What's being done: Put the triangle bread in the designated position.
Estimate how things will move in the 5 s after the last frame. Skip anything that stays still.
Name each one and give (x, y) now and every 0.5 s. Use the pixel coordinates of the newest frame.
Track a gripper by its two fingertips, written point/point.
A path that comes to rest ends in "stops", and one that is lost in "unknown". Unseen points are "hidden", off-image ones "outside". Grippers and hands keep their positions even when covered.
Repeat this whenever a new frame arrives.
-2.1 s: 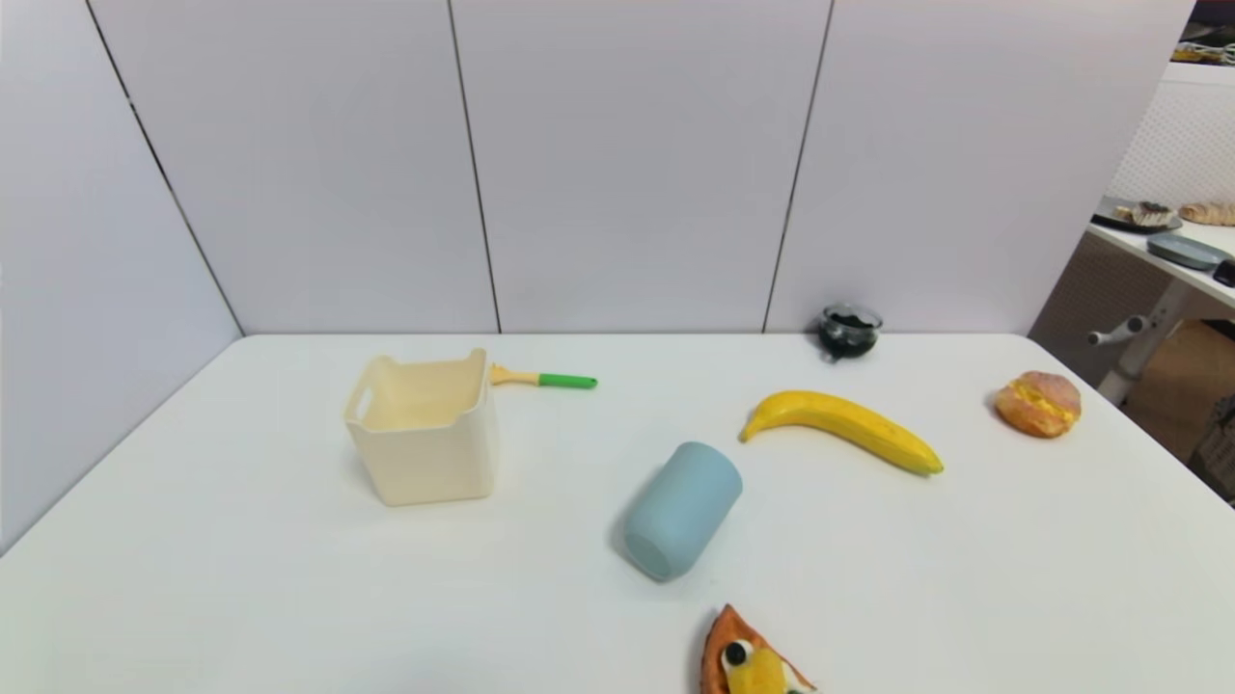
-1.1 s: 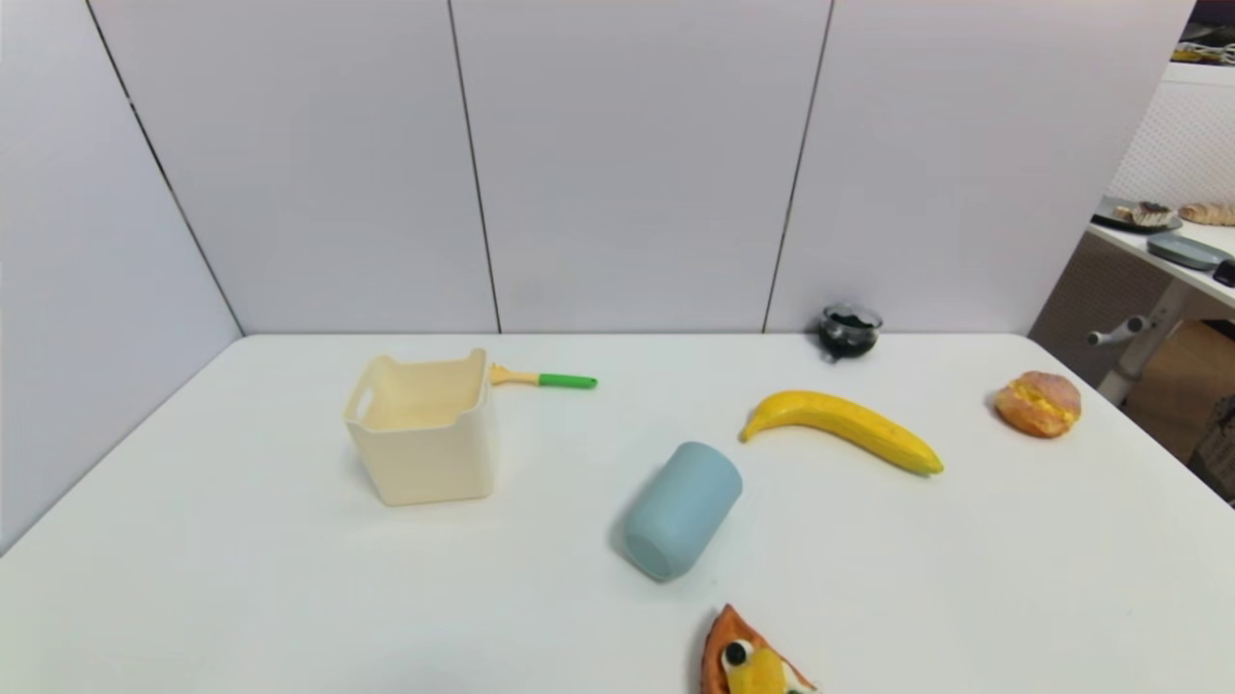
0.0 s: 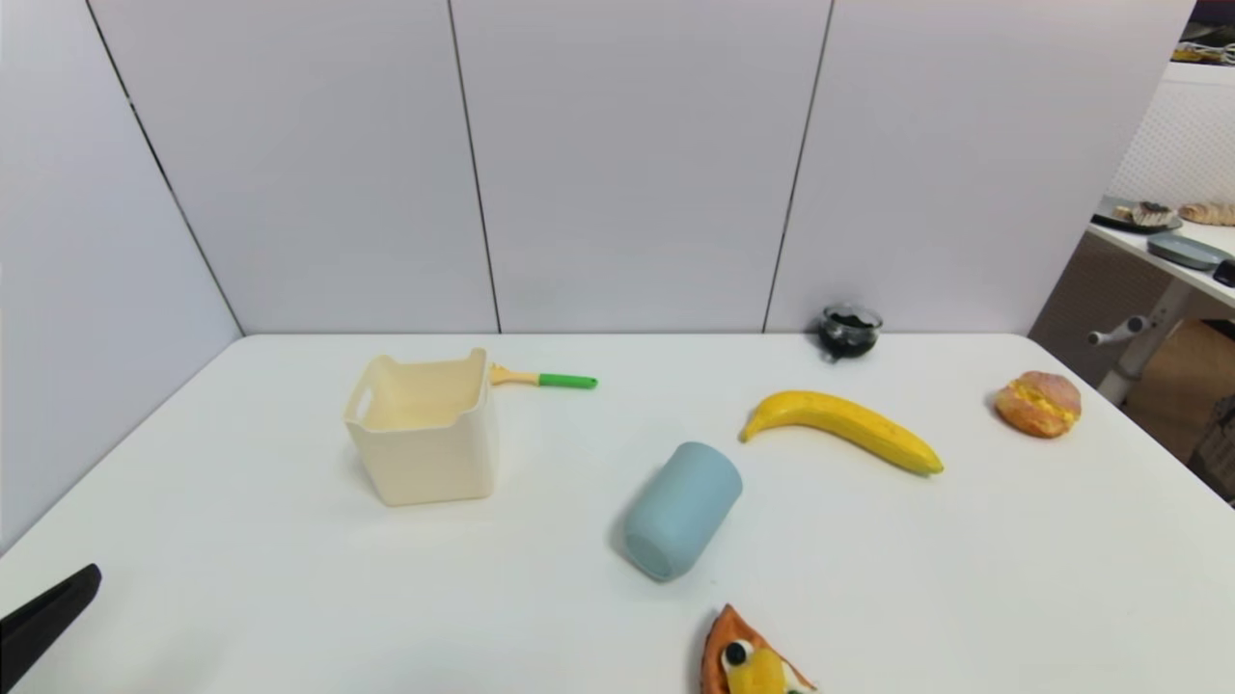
robot's left gripper: outside/(84, 586) (98, 452)/(193, 604) (296, 413)/(350, 592) (457, 421)/(499, 606) (584, 434)/(619, 622) (713, 435)/(734, 621) (832, 501)/(799, 679) (886, 551)/outside (885, 556)/outside (826, 567)/outside (733, 637)/outside

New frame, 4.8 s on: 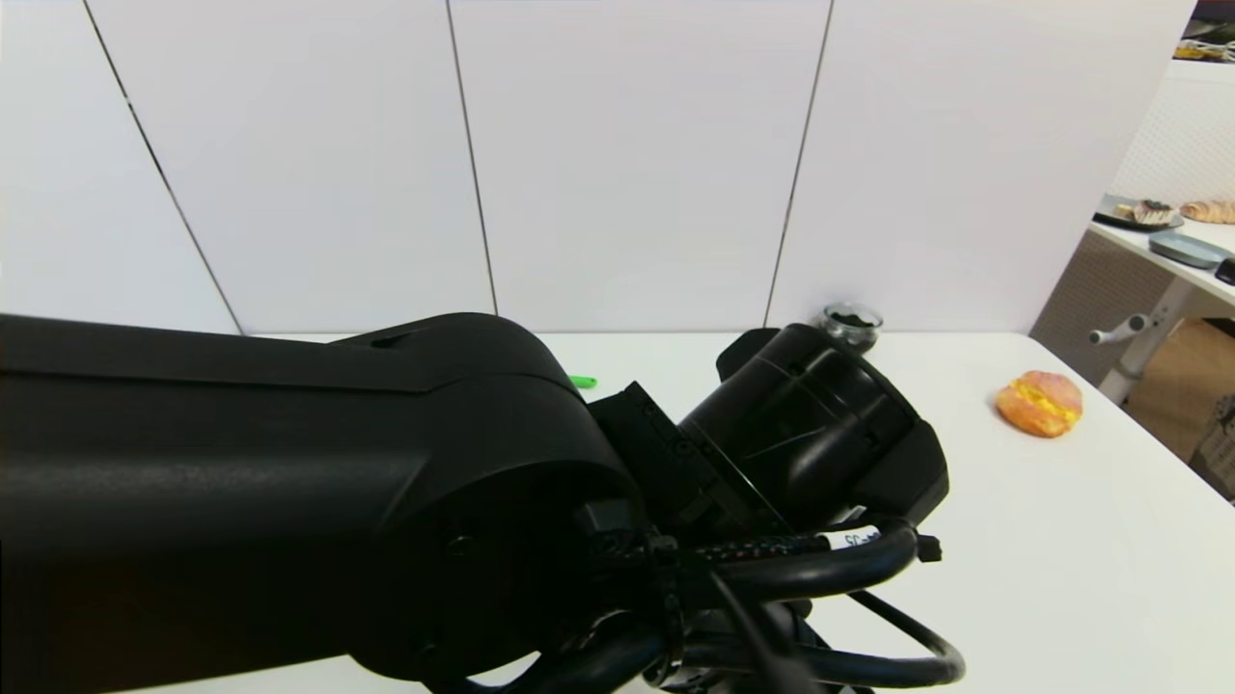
triangle bread with toppings: hidden hidden (753, 677) (753, 677) hidden hidden hidden hidden hidden hidden (716, 495)
robot's left gripper: (759, 615)/outside (722, 660)/outside (715, 683)/outside outside (734, 672)/outside (711, 682)/outside (703, 684)/outside outside outside (756, 630)/(833, 686) (700, 480)/(768, 518)

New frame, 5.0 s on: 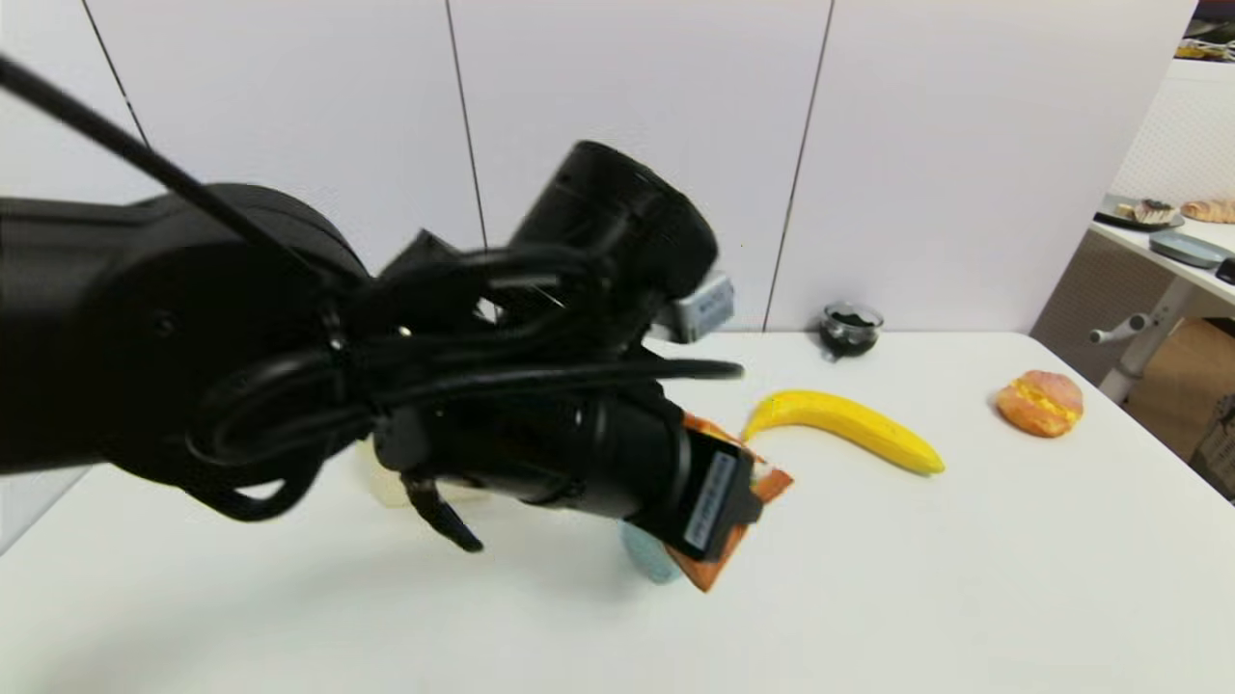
triangle bread with toppings: (716, 495) (516, 336) (341, 257) (266, 283) (244, 347) (272, 426) (291, 452) (304, 455) (316, 453) stops
robot's left gripper: (700, 480)/(768, 518) (509, 308)/(558, 328) (321, 242)/(373, 257) (205, 252)/(263, 264) (223, 340)/(276, 351) (250, 431)/(298, 440) (274, 436)/(319, 444) (268, 441)/(335, 454) (255, 434)/(336, 449) (215, 374)/(312, 392) (102, 258)/(232, 281)

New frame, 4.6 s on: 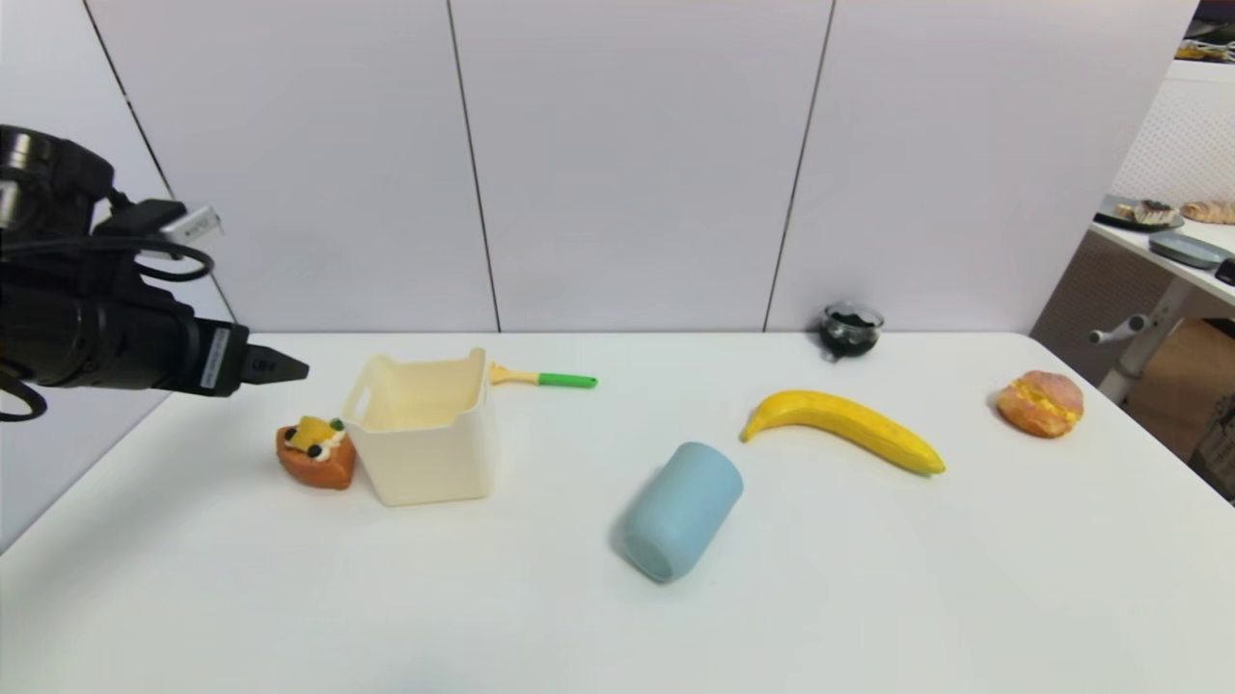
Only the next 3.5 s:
robot's left gripper: (201, 353)/(303, 371) (63, 236)/(201, 262) outside/(47, 343) outside/(37, 668) outside outside stops

